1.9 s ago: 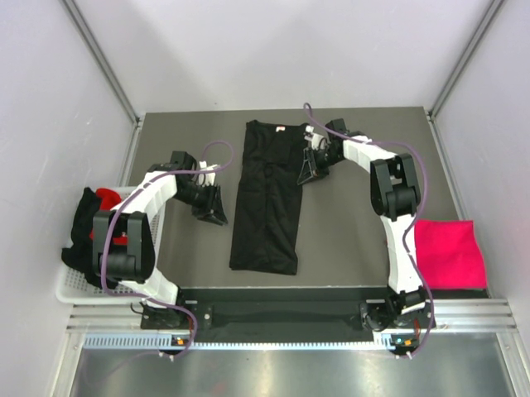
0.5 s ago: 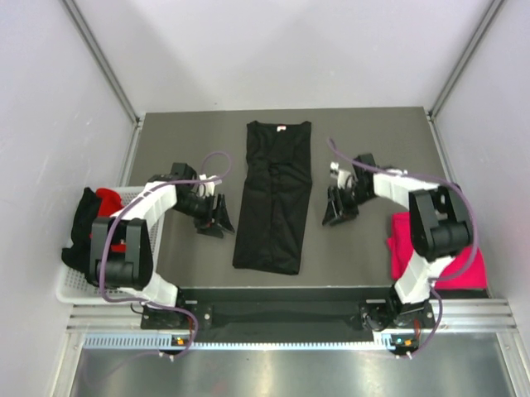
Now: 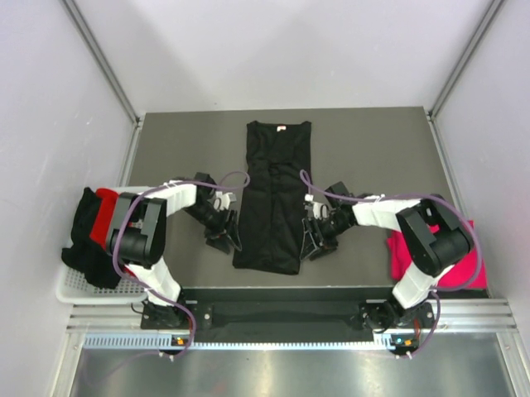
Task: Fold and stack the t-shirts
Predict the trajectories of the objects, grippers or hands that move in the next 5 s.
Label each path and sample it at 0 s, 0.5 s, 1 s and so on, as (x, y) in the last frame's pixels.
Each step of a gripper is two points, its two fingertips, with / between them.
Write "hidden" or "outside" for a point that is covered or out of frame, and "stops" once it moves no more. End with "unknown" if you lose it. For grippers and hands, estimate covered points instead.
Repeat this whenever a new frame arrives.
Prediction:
black t-shirt: (274, 198) (274, 198) (277, 197) (279, 196) (278, 191) (279, 180) (279, 172) stops
robot's left gripper: (231, 252)/(241, 249) (234, 258)/(239, 257) (240, 259)/(240, 259) (245, 260)/(245, 260) (243, 257)/(243, 257) (249, 208)/(249, 208) (250, 186)/(250, 186) (252, 175)/(252, 175) (247, 171)/(251, 172) (233, 189)/(248, 190) (240, 205)/(252, 201)
robot's right gripper: (301, 258)/(310, 259) (298, 271)/(298, 271) (309, 262)/(309, 262) (316, 265)/(316, 265) (315, 257)/(315, 257) (306, 213)/(306, 213) (305, 179)/(305, 179) (302, 173)/(302, 173) (300, 173)/(305, 172) (313, 187)/(321, 186) (308, 201)/(315, 204)

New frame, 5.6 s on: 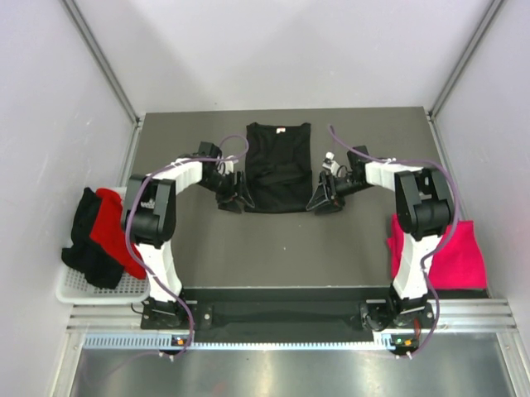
black t-shirt: (279, 169) (279, 169) (279, 169) (280, 165) (283, 164) (285, 169) (286, 165) (284, 162) (285, 158) stops
robot's left gripper: (242, 211)/(253, 206) (245, 214)/(255, 209) (250, 213)/(255, 210) (250, 209)/(250, 209) (250, 183)/(250, 183) (249, 188)/(249, 188) (255, 152)/(255, 152) (253, 146)/(253, 146) (258, 140)/(258, 140) (259, 136)/(259, 136) (249, 134)/(261, 135)
robot's right gripper: (307, 209)/(314, 213) (306, 212)/(312, 217) (305, 209)/(308, 212) (307, 208)/(307, 208) (319, 190)/(319, 190) (320, 195)/(320, 195) (313, 155)/(313, 155) (310, 148)/(310, 148) (316, 140)/(316, 140) (318, 135)/(318, 135) (315, 136)/(318, 137)

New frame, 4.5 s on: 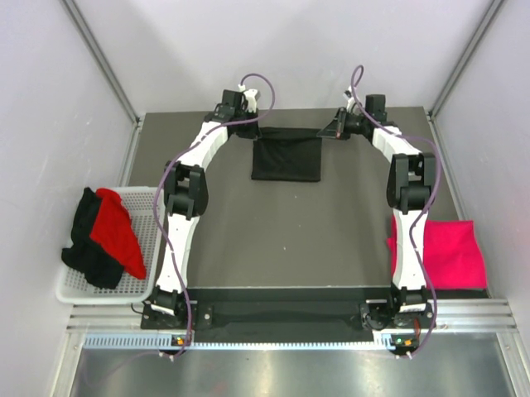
black t-shirt: (287, 155) (286, 155) (286, 155) (286, 155) (286, 155) (286, 155) (285, 158) (304, 191) (340, 220) (374, 228) (393, 241)
robot's left gripper: (259, 136)/(259, 136) (250, 134)/(261, 135) (244, 134)/(257, 135) (265, 154)/(275, 153) (270, 161)/(279, 160) (273, 162)/(282, 161) (269, 160)/(278, 160) (244, 141)/(256, 142) (229, 138)/(243, 140) (225, 135)/(239, 138) (224, 135)/(238, 137)
robot's right gripper: (318, 135)/(318, 135) (315, 136)/(318, 137) (320, 146)/(327, 148) (316, 152)/(325, 156) (305, 151)/(312, 156) (300, 153)/(305, 157) (298, 162)/(298, 162) (316, 186)/(316, 186) (352, 216)/(352, 216) (383, 219)/(383, 219) (400, 236)/(400, 236)

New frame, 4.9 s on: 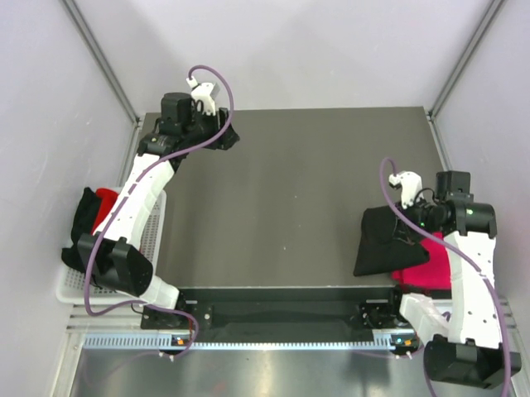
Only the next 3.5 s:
black t-shirt: (391, 241) (407, 241) (420, 243) (426, 245) stops
robot's left gripper: (224, 135)/(239, 138) (226, 136)/(240, 138) (229, 136)/(242, 138) (229, 136)/(242, 137) (229, 136)/(242, 138) (226, 138)/(240, 140) (198, 142)/(219, 145) (204, 171)/(225, 173)
robot's right gripper: (397, 234)/(397, 234) (415, 234)/(415, 234) (439, 238)/(439, 238) (458, 245)/(458, 245) (462, 248)/(462, 248) (458, 242)/(492, 243) (424, 209)/(455, 201) (342, 168)/(366, 160)

